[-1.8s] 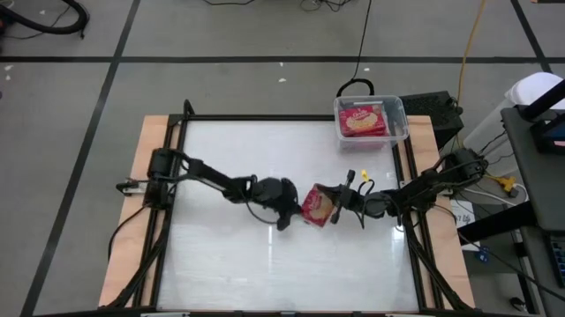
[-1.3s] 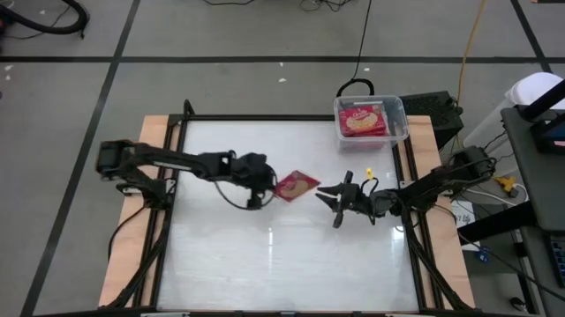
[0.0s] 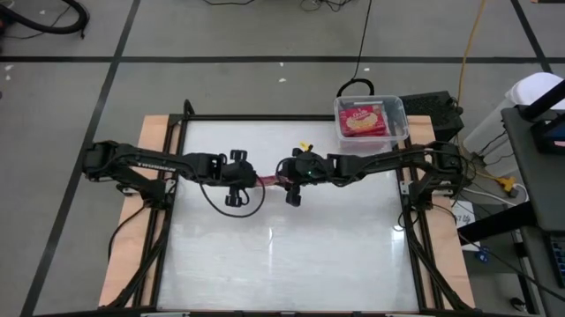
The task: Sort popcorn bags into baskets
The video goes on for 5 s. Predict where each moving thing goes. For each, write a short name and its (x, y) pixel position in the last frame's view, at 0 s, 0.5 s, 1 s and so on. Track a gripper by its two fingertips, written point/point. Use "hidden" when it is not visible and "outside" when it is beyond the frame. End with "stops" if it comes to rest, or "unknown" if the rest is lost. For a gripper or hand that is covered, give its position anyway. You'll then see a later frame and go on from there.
red popcorn bag: (272, 181) (273, 182) (282, 185) (319, 158) (350, 130) (363, 110) (362, 109) (360, 107) (360, 116) (361, 122) (360, 121)
robot's left gripper: (249, 178)/(249, 179) (252, 178)/(252, 178) (254, 162)/(258, 176) (259, 166)/(263, 178) (274, 178)/(277, 187) (274, 187)/(276, 197) stops
robot's right gripper: (274, 183)/(276, 175) (278, 180)/(278, 180) (293, 182)/(293, 182) (325, 163)/(325, 163) (367, 125)/(367, 125) (373, 100)/(373, 100) (371, 99)/(371, 99) (367, 96)/(368, 94) (372, 93)/(375, 90) (371, 111)/(374, 108) (367, 125)/(368, 124)

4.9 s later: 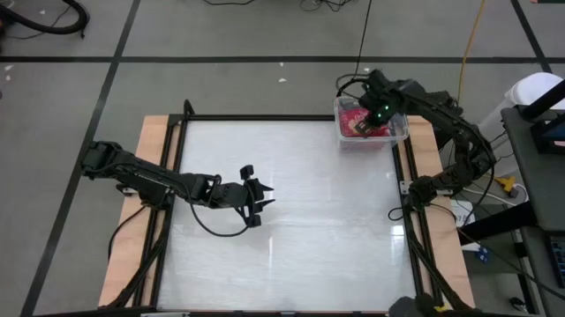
robot's left gripper: (273, 189)/(275, 199) (273, 184)/(275, 193) (272, 172)/(274, 181) (251, 168)/(254, 177) (241, 168)/(244, 176) (244, 183)/(244, 183) (235, 181)/(235, 181) (230, 181)/(230, 181) (230, 182)/(230, 182) (227, 180)/(227, 181) (221, 178)/(221, 179)
robot's right gripper: (369, 124)/(371, 123) (357, 122)/(358, 120) (328, 138)/(328, 136) (323, 171)/(324, 169) (330, 183)/(330, 181) (337, 183)/(337, 181) (340, 184)/(340, 182) (340, 183)/(341, 181) (345, 180)/(345, 178) (349, 179)/(349, 177) (349, 175)/(350, 173)

